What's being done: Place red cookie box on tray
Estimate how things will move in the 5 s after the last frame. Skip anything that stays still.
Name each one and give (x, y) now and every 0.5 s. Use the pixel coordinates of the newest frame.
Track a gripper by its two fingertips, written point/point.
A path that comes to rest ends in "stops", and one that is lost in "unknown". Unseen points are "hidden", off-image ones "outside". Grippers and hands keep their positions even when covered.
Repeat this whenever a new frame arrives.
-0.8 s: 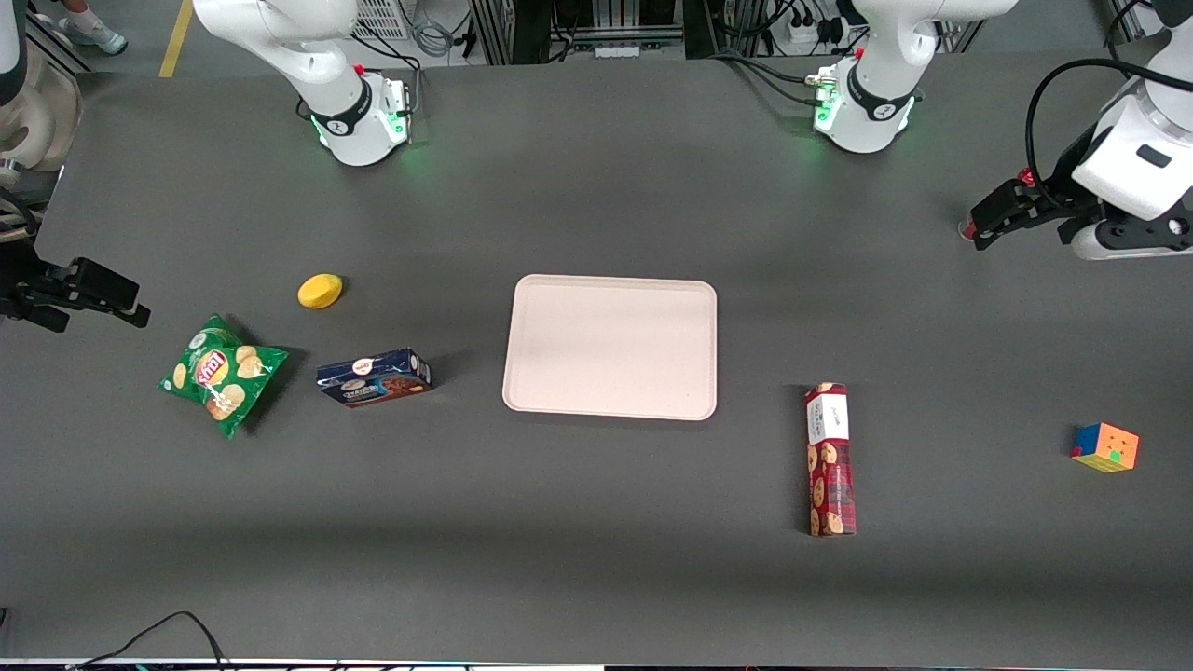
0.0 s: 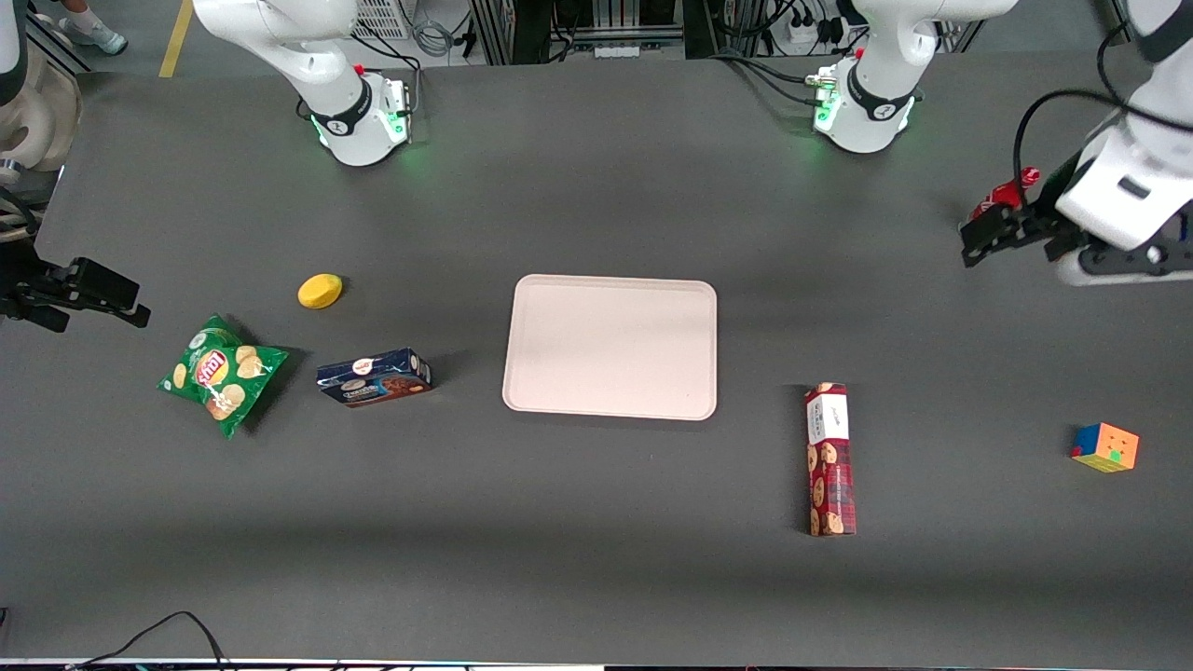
red cookie box: (829, 458) (829, 458) (829, 458) (829, 458) (829, 459) (827, 460) (826, 460) (816, 451) (760, 410) (707, 366) (694, 345)
gripper: (966, 261)/(1042, 256) (900, 339)/(967, 337) (850, 403)/(909, 403) (837, 428)/(892, 427) (815, 442)/(869, 441) (810, 452)/(859, 450) (814, 454)/(830, 452) (814, 451)/(825, 450) (744, 396)/(756, 396) (694, 361)/(705, 362) (685, 336)/(695, 337)

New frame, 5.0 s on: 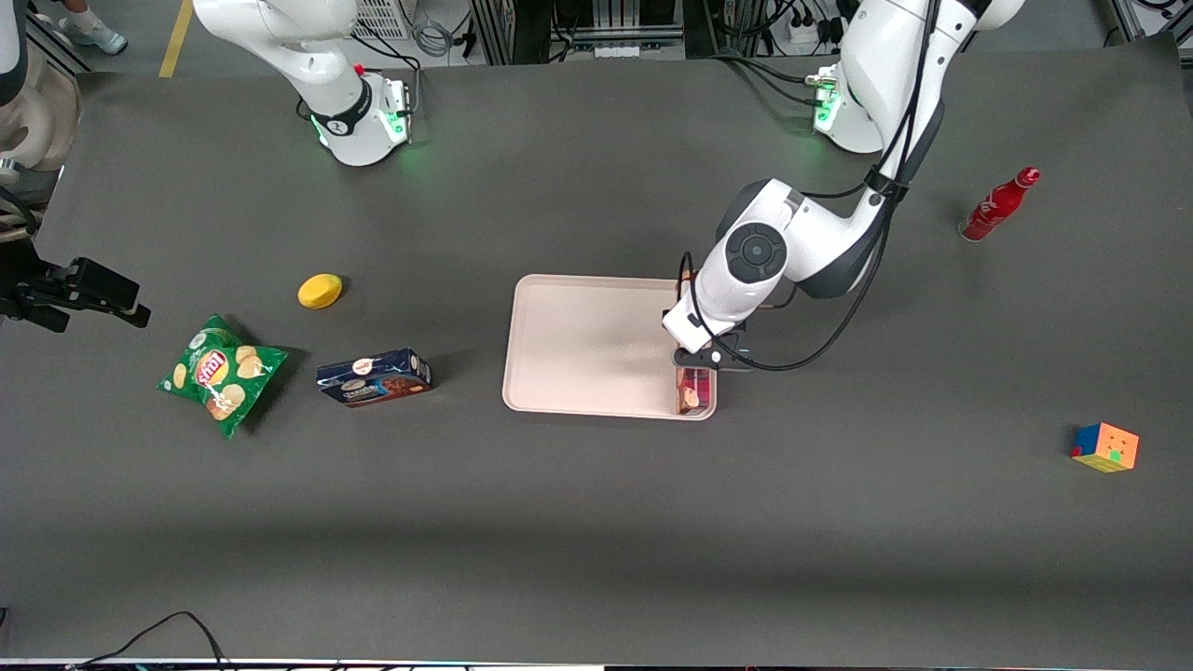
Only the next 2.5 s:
gripper: (685, 337)/(695, 337) (687, 337)/(697, 337) (678, 337)/(709, 338) (677, 341)/(728, 344) (782, 364)/(847, 361) (980, 337)/(1058, 337)

